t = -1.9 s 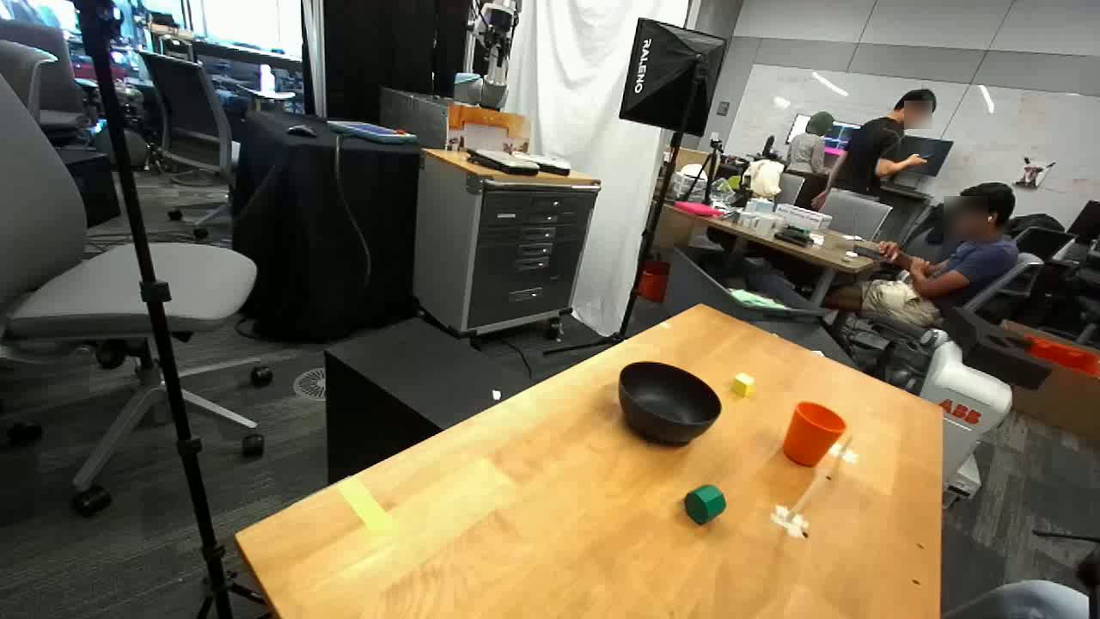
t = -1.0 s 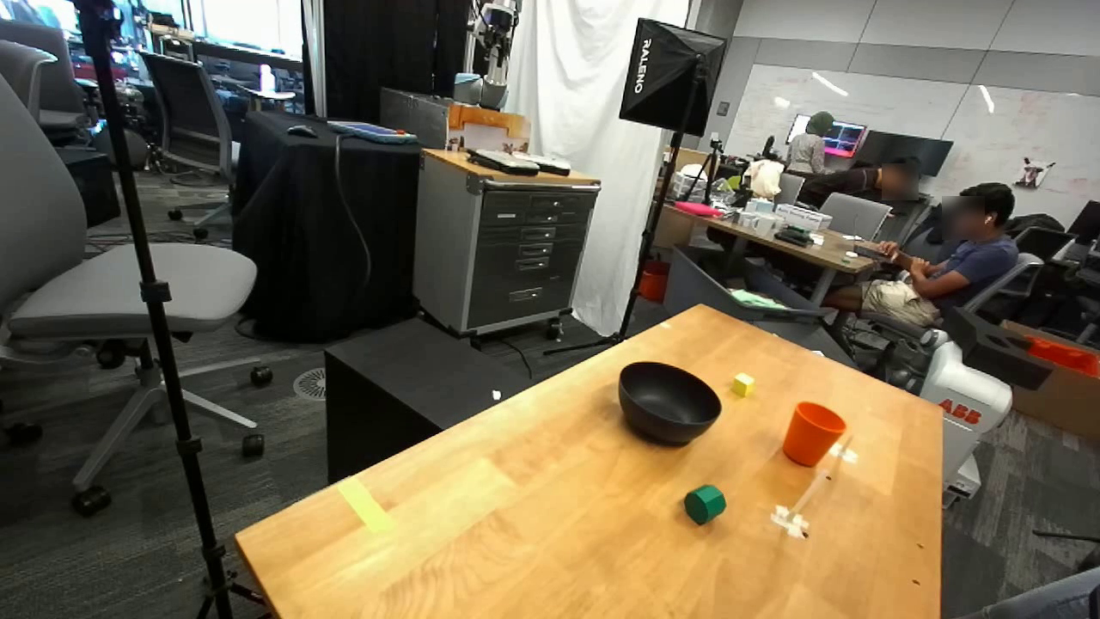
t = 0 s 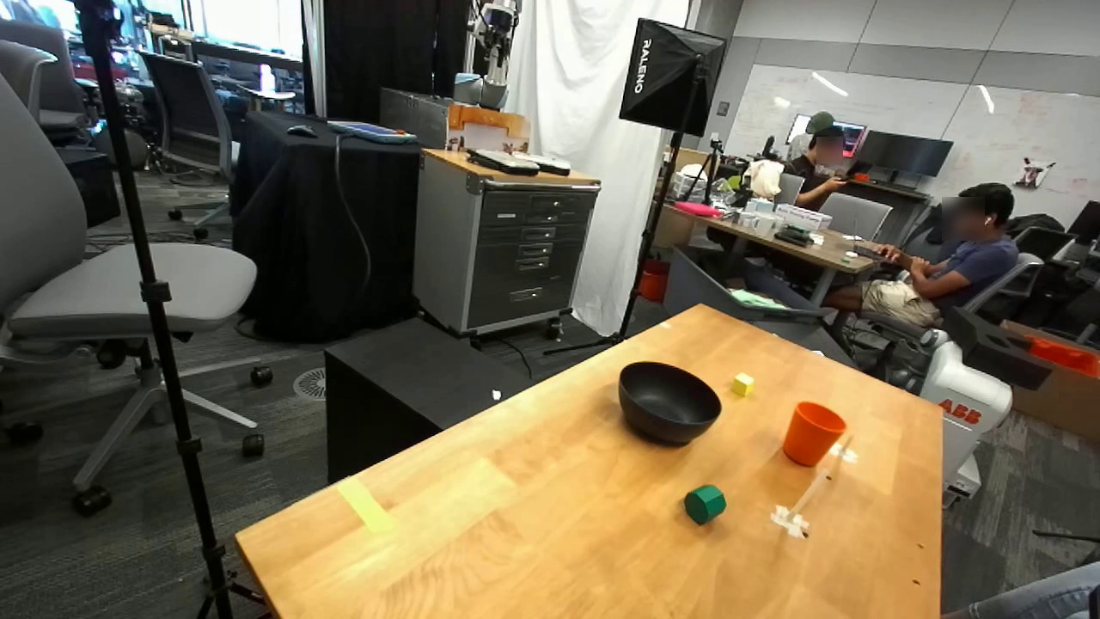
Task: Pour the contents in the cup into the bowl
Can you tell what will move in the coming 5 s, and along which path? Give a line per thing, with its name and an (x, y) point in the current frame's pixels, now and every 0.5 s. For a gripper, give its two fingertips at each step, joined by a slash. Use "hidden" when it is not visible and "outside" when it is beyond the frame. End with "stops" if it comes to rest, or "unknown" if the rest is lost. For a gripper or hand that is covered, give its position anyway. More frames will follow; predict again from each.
gripper: outside/(1078, 318) (1053, 342)/(1010, 327) (1011, 326)/(965, 309) (962, 365)/(918, 352) (923, 396)/(879, 388) (907, 397)/(863, 390) (889, 418)/(847, 412) (872, 420)/(830, 414) (864, 429)/(822, 421) (841, 438)/(822, 433) (824, 431)/(822, 430)

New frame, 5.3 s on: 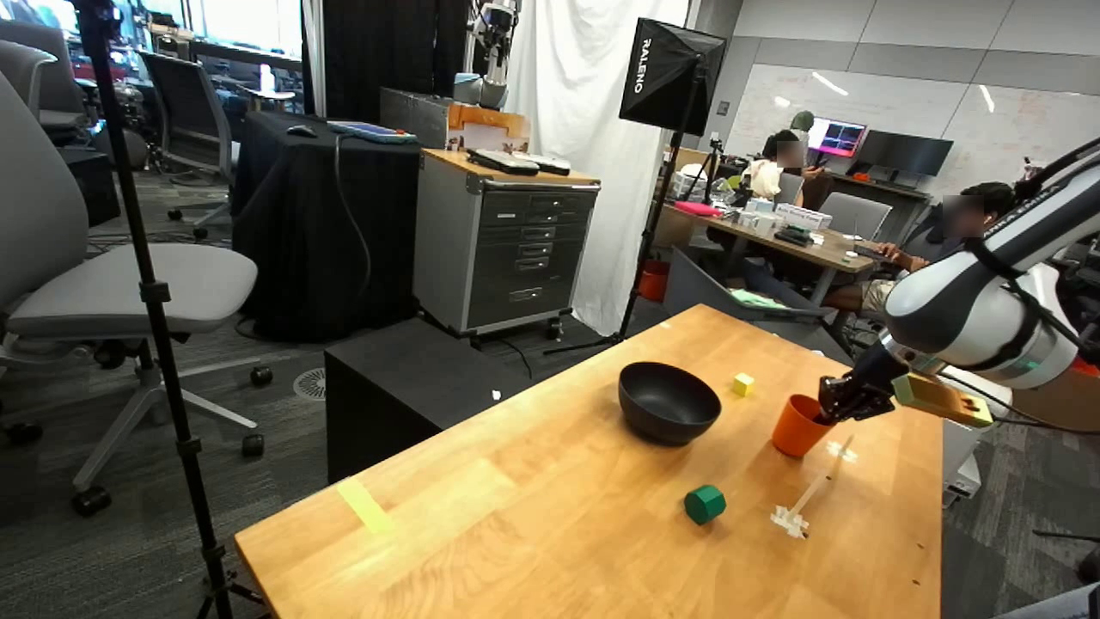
orange cup: (801, 426) (796, 420) (786, 401) (776, 391) (758, 377) (748, 349) (727, 339) (706, 330) (693, 336) (687, 338) (684, 340)
gripper: (820, 426)/(817, 425) (815, 421)/(812, 420) (804, 403)/(801, 402) (795, 394)/(792, 393) (778, 379)/(774, 378) (773, 348)/(770, 347) (756, 324)/(753, 323) (727, 332)/(723, 331) (714, 337)/(711, 337) (708, 347)/(705, 347) (707, 343)/(704, 343)

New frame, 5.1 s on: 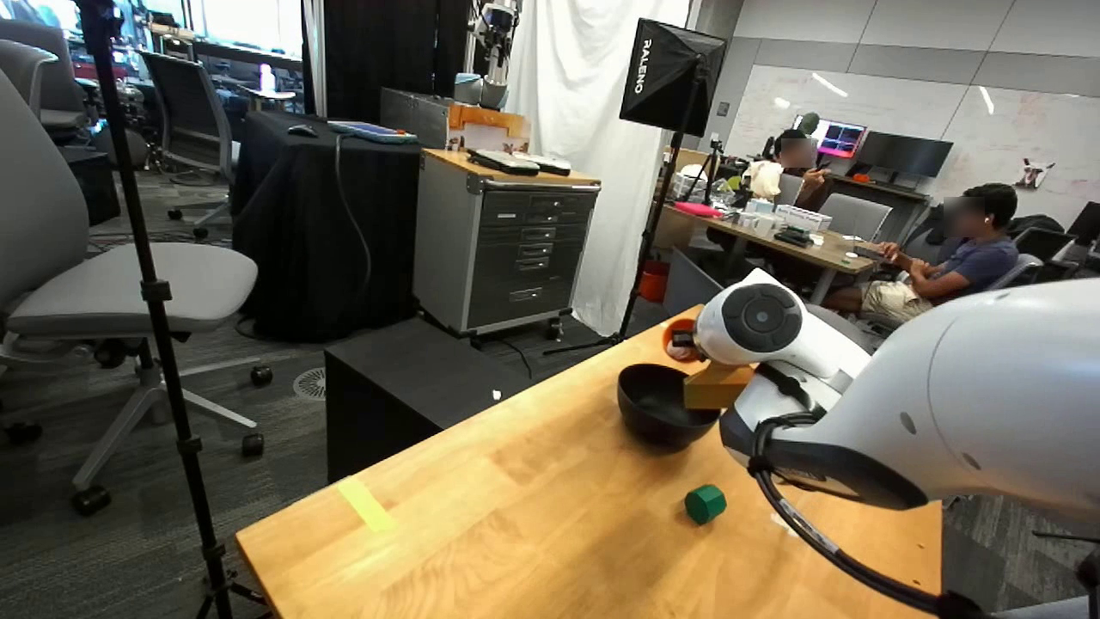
orange cup: (684, 340) (690, 317) (690, 331) (693, 351) (698, 358) (698, 352) (697, 348) (696, 345) stops
gripper: (707, 341)/(703, 341) (719, 308)/(716, 309) (713, 325)/(709, 326) (717, 349)/(714, 350) (721, 351)/(717, 351) (719, 347)/(715, 347) (719, 342)/(715, 342) stops

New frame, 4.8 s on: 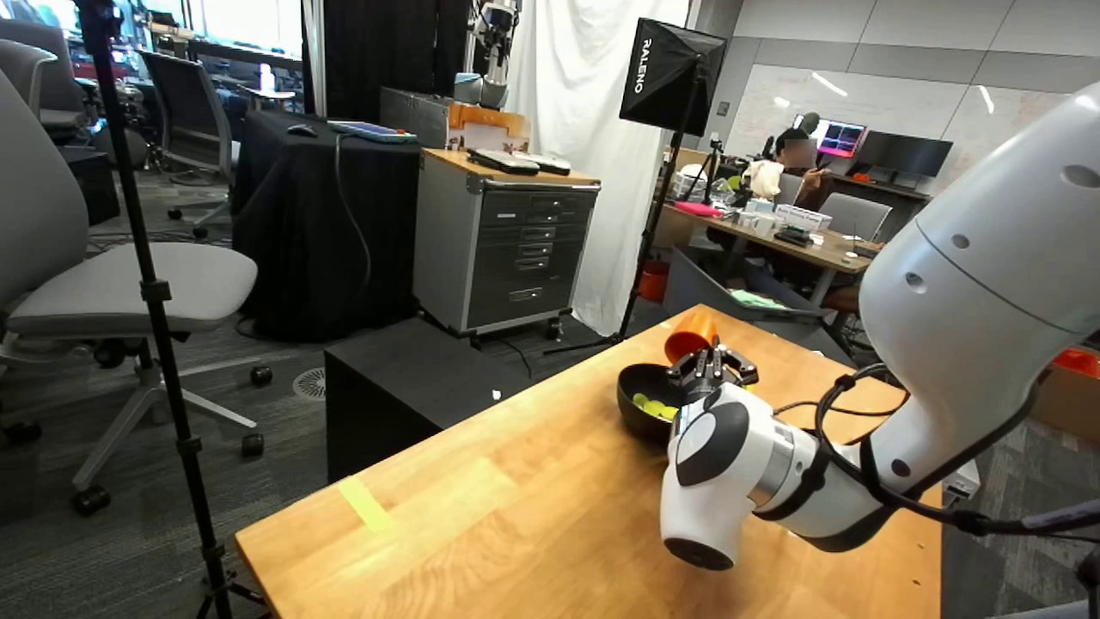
orange cup: (691, 339) (690, 346) (685, 353) (681, 361) (679, 360) (677, 356) (677, 349) (677, 342) (677, 335) (673, 351) (692, 317)
gripper: (711, 338)/(707, 339) (712, 344)/(708, 344) (705, 352)/(702, 352) (702, 359)/(698, 359) (700, 359)/(696, 359) (698, 354)/(695, 354) (702, 343)/(699, 343) (697, 316)/(694, 315) (693, 336)/(690, 335) (690, 356)/(687, 355) (709, 315)/(706, 314)

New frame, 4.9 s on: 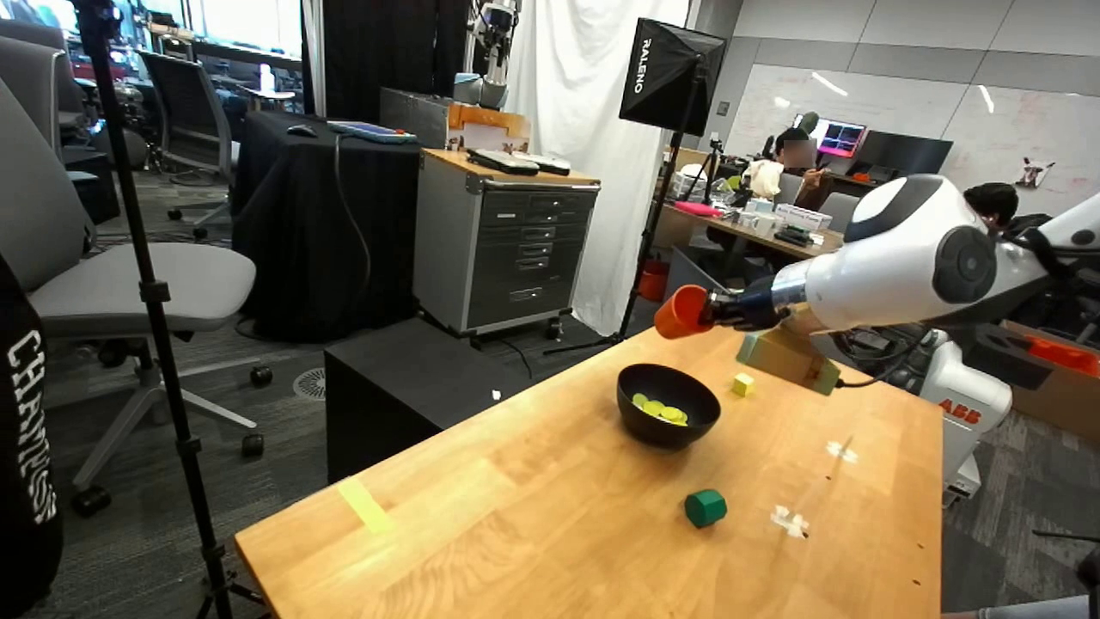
orange cup: (684, 313) (715, 329) (795, 385) (825, 389) (805, 418) (793, 444) stops
gripper: (702, 320)/(700, 319) (732, 332)/(730, 331) (819, 391)/(817, 390) (846, 389)/(843, 388) (827, 418)/(824, 418) (813, 445)/(810, 444) (812, 447)/(804, 446) (816, 438)/(784, 431) (815, 419)/(782, 412) (872, 423)/(858, 424) (968, 497)/(974, 512)

